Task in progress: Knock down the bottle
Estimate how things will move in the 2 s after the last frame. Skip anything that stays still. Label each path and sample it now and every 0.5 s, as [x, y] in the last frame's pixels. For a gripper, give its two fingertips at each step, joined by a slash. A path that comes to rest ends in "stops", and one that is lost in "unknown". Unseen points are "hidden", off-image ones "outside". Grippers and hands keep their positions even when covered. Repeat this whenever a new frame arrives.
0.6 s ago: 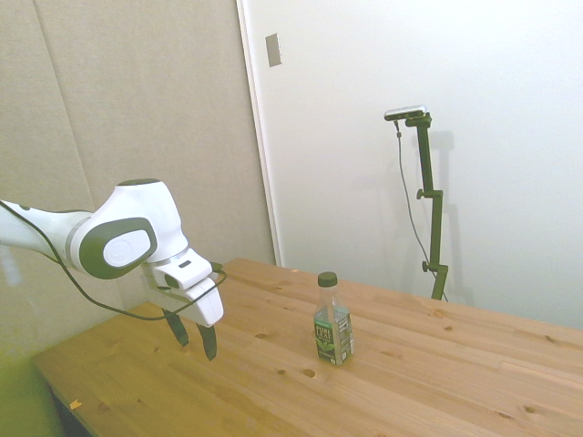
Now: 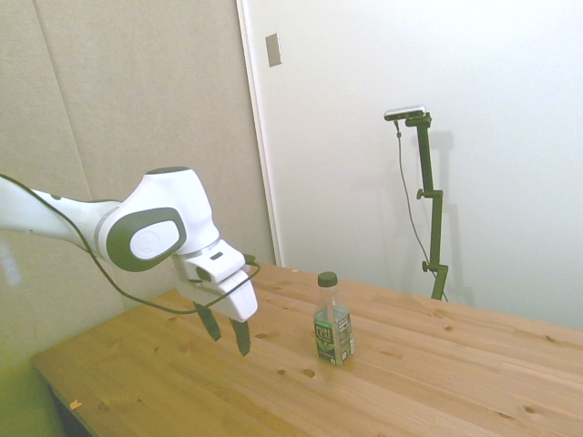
clear plastic bottle with green label: [333, 323] [333, 323] [334, 322] [336, 320] [352, 318]
gripper: [246, 345]/[221, 331] [294, 321]/[275, 312] [316, 308]/[307, 304] [324, 283]/[323, 283] [349, 273]/[349, 273]

